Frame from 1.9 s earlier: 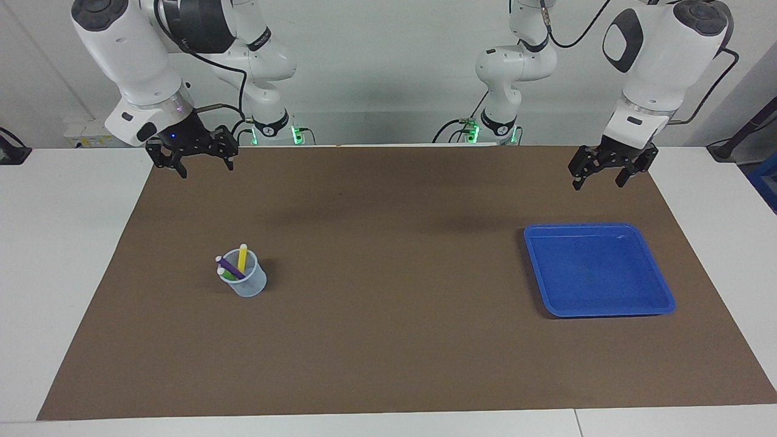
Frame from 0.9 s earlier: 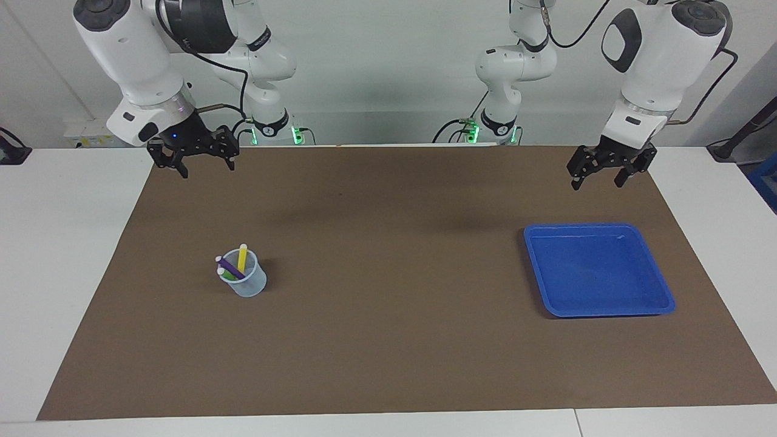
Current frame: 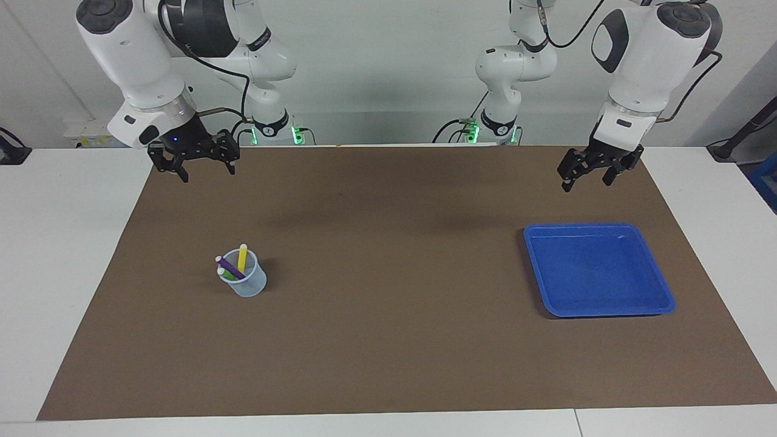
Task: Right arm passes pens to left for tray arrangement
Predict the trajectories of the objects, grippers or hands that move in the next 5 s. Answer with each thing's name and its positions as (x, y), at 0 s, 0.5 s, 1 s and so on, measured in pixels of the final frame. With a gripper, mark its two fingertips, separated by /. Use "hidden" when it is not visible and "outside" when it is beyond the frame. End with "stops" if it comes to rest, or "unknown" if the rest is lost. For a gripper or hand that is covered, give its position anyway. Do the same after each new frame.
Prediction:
green pen: (238, 280) (238, 280) (238, 280) (238, 280) (238, 280) (238, 280) (238, 280) (238, 280) (238, 281) (238, 282) (229, 267)
robot's left gripper: (568, 189)/(606, 182) (569, 194)/(600, 180) (570, 198)/(595, 180) (551, 200)/(567, 177) (548, 202)/(546, 174) (540, 202)/(529, 174) (514, 216)/(501, 189) (505, 222)/(492, 196) (496, 220)/(484, 195) (495, 221)/(481, 195) (490, 222)/(475, 197)
robot's right gripper: (188, 179)/(231, 171) (188, 179)/(231, 171) (188, 178)/(231, 171) (189, 177)/(232, 170) (189, 194)/(231, 186) (194, 237)/(235, 230) (199, 267)/(239, 257) (207, 276)/(236, 268) (214, 275)/(230, 271) (220, 274)/(227, 272) (211, 261)/(219, 259)

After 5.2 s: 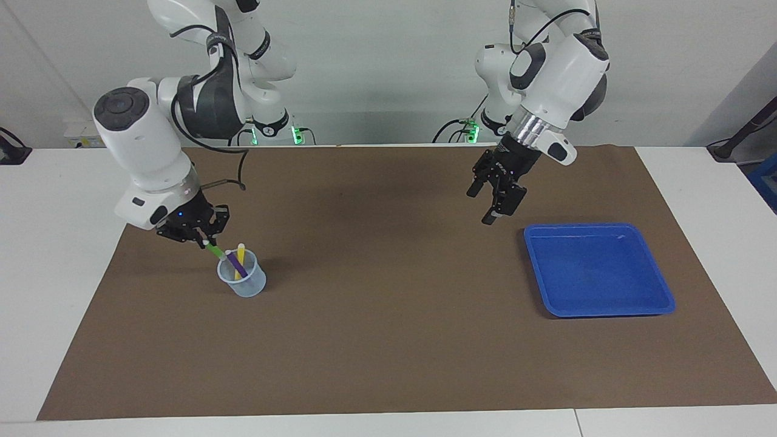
green pen: (223, 257) (219, 204) (290, 199) (344, 200) (356, 204) (366, 203) stops
robot's left gripper: (487, 223)/(472, 198) (479, 221)/(462, 196) (458, 216)/(440, 190) (422, 202)/(402, 177) (378, 200)/(362, 176) (370, 216)/(354, 193) (371, 217)/(356, 196) (376, 219)/(364, 200) (373, 216)/(368, 206) (380, 214)/(375, 206) (380, 215)/(374, 205)
robot's right gripper: (204, 244)/(213, 242) (208, 196)/(216, 194) (276, 193)/(282, 193) (328, 193)/(334, 195) (338, 198)/(343, 200) (348, 197)/(353, 199) (355, 196)/(361, 198) stops

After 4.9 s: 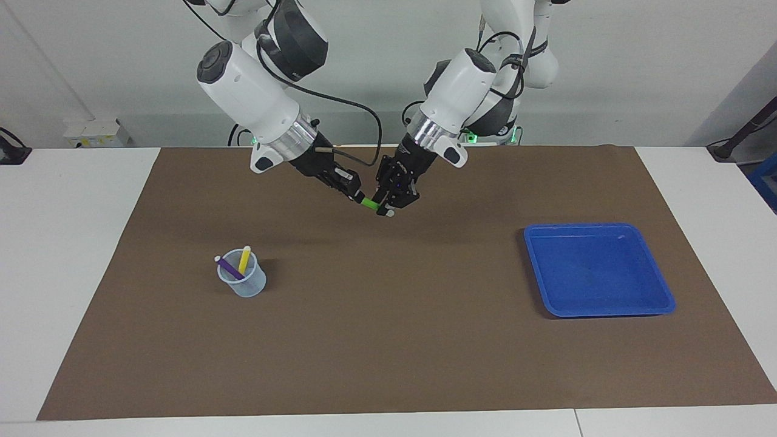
green pen: (371, 204) (373, 204) (373, 205) (373, 205) (376, 206) (392, 208) (443, 214) (505, 224) (551, 232) (560, 255) (564, 263)
robot's left gripper: (380, 215)/(374, 205) (378, 213)/(374, 206) (378, 212)/(375, 207) (378, 212)/(375, 207) (379, 213)/(376, 208) (394, 215)/(394, 211) (447, 224)/(448, 219) (510, 233)/(513, 231) (552, 241)/(558, 240) (557, 264)/(564, 263) (564, 272)/(570, 272)
robot's right gripper: (355, 197)/(361, 199) (355, 197)/(361, 199) (356, 197)/(361, 199) (356, 197)/(361, 199) (349, 194)/(366, 200) (336, 193)/(361, 200) (266, 196)/(303, 197) (193, 196)/(235, 193) (178, 194)/(220, 193) (172, 191)/(215, 191) (169, 190)/(212, 188)

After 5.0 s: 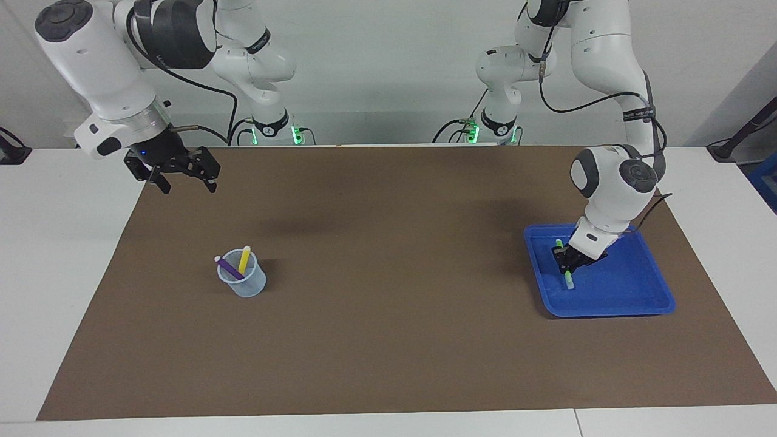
robot's left gripper: (563, 272)/(570, 272) (560, 273)/(566, 273) (555, 272)/(570, 271) (561, 263)/(577, 262) (540, 258)/(554, 254) (505, 250)/(519, 241) (455, 240)/(467, 226) (408, 232)/(417, 215) (389, 224)/(401, 203) (394, 225)/(403, 202) (407, 233)/(411, 208)
robot's right gripper: (170, 190)/(212, 189) (172, 188)/(214, 185) (173, 187)/(216, 184) (178, 188)/(221, 185) (182, 189)/(224, 185) (182, 189)/(224, 185) (182, 189)/(224, 185) (182, 189)/(224, 185) (182, 189)/(224, 186) (182, 196)/(224, 192) (186, 229)/(226, 225)

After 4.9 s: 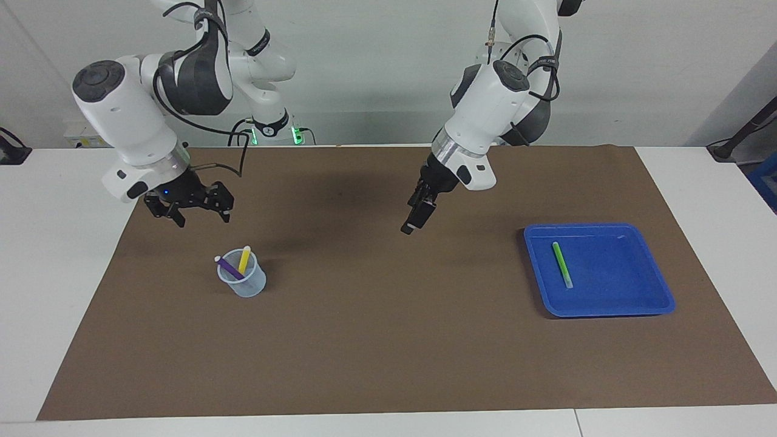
purple pen: (236, 272) (236, 272) (236, 272) (236, 273) (236, 274) (236, 274) (235, 274) (233, 273) (229, 247) (267, 224) (310, 213)
robot's left gripper: (406, 232)/(411, 207) (411, 237)/(410, 211) (420, 241)/(417, 215) (421, 242)/(418, 215) (421, 243)/(418, 216) (421, 243)/(418, 217) (421, 243)/(418, 217) (421, 243)/(418, 217) (421, 243)/(418, 217) (428, 246)/(419, 218) (415, 242)/(401, 214)
robot's right gripper: (185, 223)/(226, 218) (181, 249)/(220, 245) (195, 268)/(232, 264) (204, 268)/(229, 265) (212, 266)/(225, 264) (209, 264)/(227, 262) (214, 263)/(224, 262) (214, 261)/(221, 261) (209, 234)/(217, 232) (241, 205)/(249, 204) (293, 194)/(300, 194)

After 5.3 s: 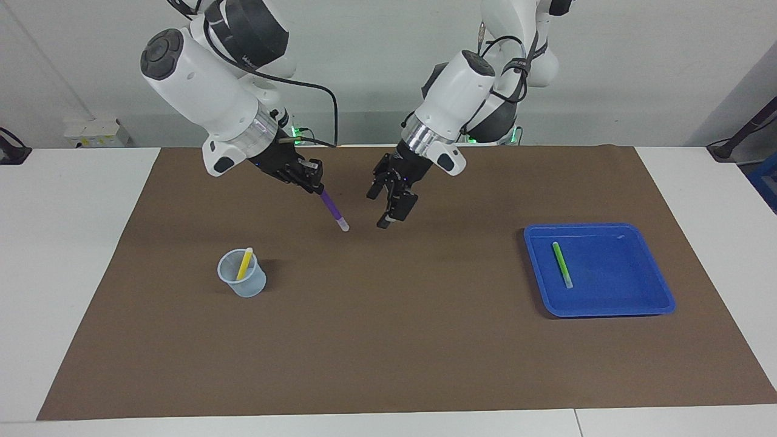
purple pen: (333, 209) (347, 210) (348, 208) (350, 207) (352, 207) (352, 204) (354, 205) (358, 206) (371, 209) (412, 214) (452, 221)
robot's left gripper: (382, 227)/(371, 200) (351, 211)/(344, 187) (350, 212)/(345, 195) (350, 212)/(344, 197) (352, 213)/(348, 203) (352, 212)/(349, 206) (353, 212)/(351, 208) (353, 212)/(351, 208) (366, 216)/(367, 211) (405, 221)/(407, 217) (473, 228)/(477, 225)
robot's right gripper: (314, 189)/(321, 190) (331, 189)/(338, 190) (331, 189)/(337, 190) (334, 189)/(341, 190) (334, 189)/(341, 190) (336, 190)/(342, 190) (336, 190)/(343, 191) (320, 189)/(346, 193) (236, 196)/(276, 197) (174, 188)/(217, 187) (168, 176)/(210, 177)

